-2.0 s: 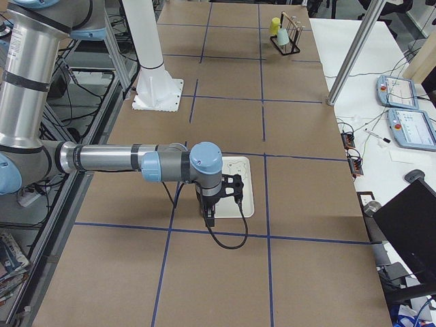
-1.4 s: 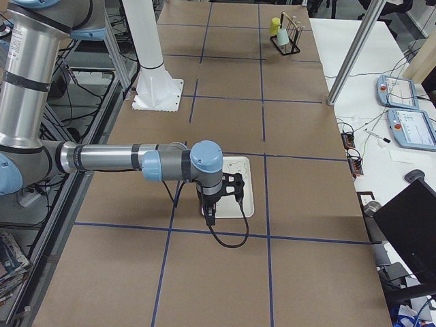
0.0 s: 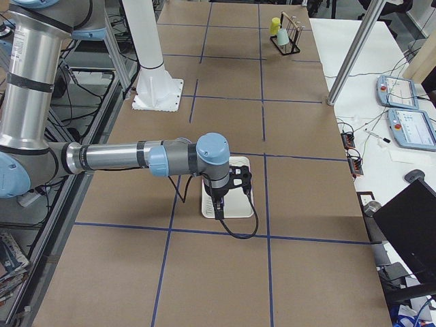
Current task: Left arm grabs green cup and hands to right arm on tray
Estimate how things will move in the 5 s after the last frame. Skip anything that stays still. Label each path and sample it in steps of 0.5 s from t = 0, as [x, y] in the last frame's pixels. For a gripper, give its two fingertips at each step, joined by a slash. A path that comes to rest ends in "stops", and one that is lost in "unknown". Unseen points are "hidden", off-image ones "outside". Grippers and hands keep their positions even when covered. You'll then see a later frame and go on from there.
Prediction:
robot's left gripper: [266, 5]/[266, 11] [279, 14]/[280, 20] [283, 23]/[285, 28] [282, 27]/[284, 33] [281, 31]/[282, 36] [280, 32]/[281, 38] [280, 32]/[281, 38] [280, 32]/[281, 38] [280, 33]/[282, 38] [281, 33]/[282, 38] [283, 26]/[283, 31]

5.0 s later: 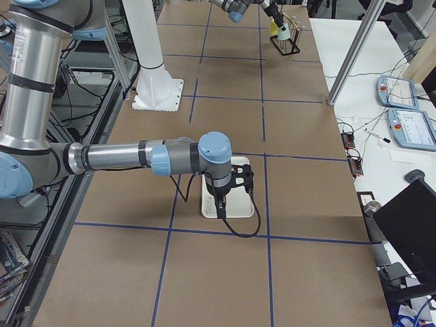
pale green cup: [283, 32] [280, 30] [277, 28] [272, 28] [263, 33] [253, 39] [244, 41] [235, 41] [228, 42] [224, 43] [220, 45]
robot's left gripper: [282, 28]/[283, 32] [283, 8]/[283, 13] [277, 12]/[279, 16] [268, 28]/[271, 28] [255, 40]/[259, 37] [248, 43]/[253, 37] [243, 42]/[248, 34] [234, 43]/[238, 34] [228, 46]/[232, 37] [221, 50]/[225, 42] [219, 52]/[223, 43]
robot's right gripper: [220, 192]/[221, 215] [219, 192]/[221, 215] [222, 189]/[223, 212] [232, 159]/[234, 182] [246, 121]/[248, 143] [253, 90]/[254, 112] [244, 66]/[244, 87] [226, 45]/[226, 64] [220, 40]/[219, 58] [220, 39]/[219, 57] [220, 36]/[219, 54]

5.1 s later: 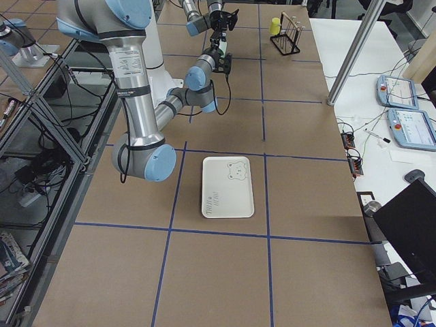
pale green cup: [219, 45] [216, 46] [215, 46] [215, 46] [215, 46] [215, 46] [216, 47] [219, 51] [226, 66] [233, 93] [240, 120]
robot's left gripper: [219, 52]/[222, 44] [214, 54]/[218, 45] [213, 54]/[217, 45] [214, 54]/[218, 45] [214, 54]/[218, 45] [214, 53]/[218, 45] [216, 53]/[221, 41] [227, 54]/[233, 43] [247, 61]/[253, 55] [258, 46]/[262, 46] [259, 29]/[259, 32]
robot's right gripper: [220, 35]/[219, 54] [221, 36]/[220, 54] [220, 36]/[219, 54] [219, 36]/[218, 54] [218, 39]/[217, 50] [217, 43]/[217, 46] [216, 44]/[216, 44] [217, 43]/[217, 44] [229, 61]/[229, 62] [242, 86]/[242, 87] [243, 109]/[243, 109]

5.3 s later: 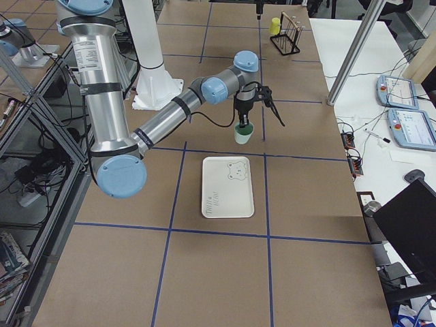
pale green cup: [243, 134] [239, 148] [235, 163] [231, 175] [229, 177] [227, 179] [226, 180] [226, 180] hidden hidden hidden
robot's left gripper: [259, 18]/[257, 23] [248, 3]/[245, 8] outside/[237, 2] outside/[236, 1] outside/[236, 0] outside/[236, 0] outside/[236, 0] outside/[236, 0] outside/[236, 1] stops
robot's right gripper: [241, 126]/[242, 126] [230, 162]/[230, 163] [227, 168]/[227, 169] [232, 170]/[232, 170] [231, 167]/[231, 168] [226, 170]/[226, 171] [225, 164]/[227, 174] [228, 157]/[231, 174] [224, 179]/[229, 198] [206, 196]/[209, 218] [205, 194]/[208, 216]

